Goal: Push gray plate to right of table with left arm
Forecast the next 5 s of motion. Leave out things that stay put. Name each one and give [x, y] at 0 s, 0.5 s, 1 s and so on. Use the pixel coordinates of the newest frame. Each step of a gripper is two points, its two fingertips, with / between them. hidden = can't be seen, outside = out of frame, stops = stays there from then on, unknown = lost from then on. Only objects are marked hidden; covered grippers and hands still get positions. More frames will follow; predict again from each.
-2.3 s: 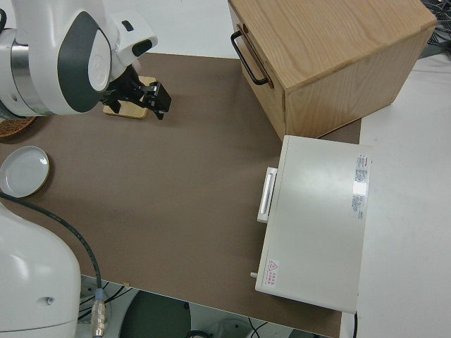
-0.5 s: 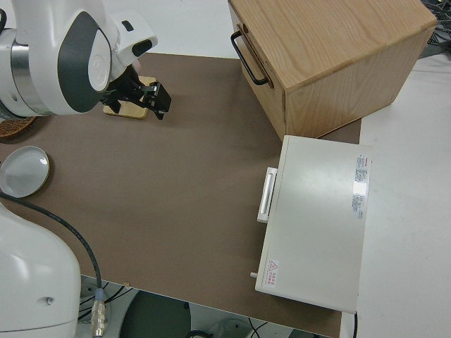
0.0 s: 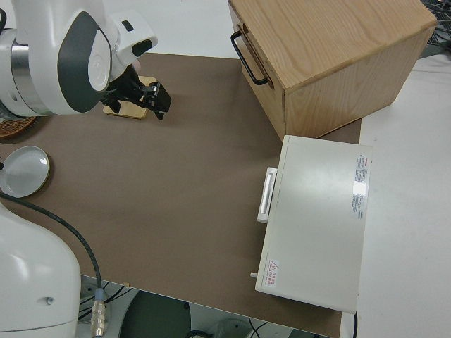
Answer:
gray plate: [24, 172] [24, 172] [24, 172] [23, 172] [24, 173] [35, 174] [54, 175] [71, 179] [88, 184] [104, 188] [119, 191]
left gripper: [3, 166]/[0, 170] [5, 169]/[1, 172] [7, 171]/[2, 174] [5, 171]/[2, 174] [6, 171]/[3, 174] [16, 172]/[13, 175] [34, 175]/[31, 178] [50, 180]/[48, 183] [66, 186]/[63, 190] [81, 191]/[79, 195] [96, 195]/[93, 199]

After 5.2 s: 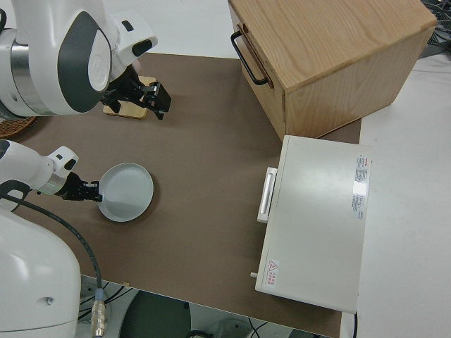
gray plate: [125, 192] [136, 195] [144, 197] [146, 198] stops
left gripper: [102, 197]/[99, 201] [113, 201]/[110, 205] [120, 202]/[117, 206] [119, 199]/[116, 202] [119, 195]/[115, 199] [88, 176]/[84, 180] [56, 158]/[53, 162] outside outside outside outside

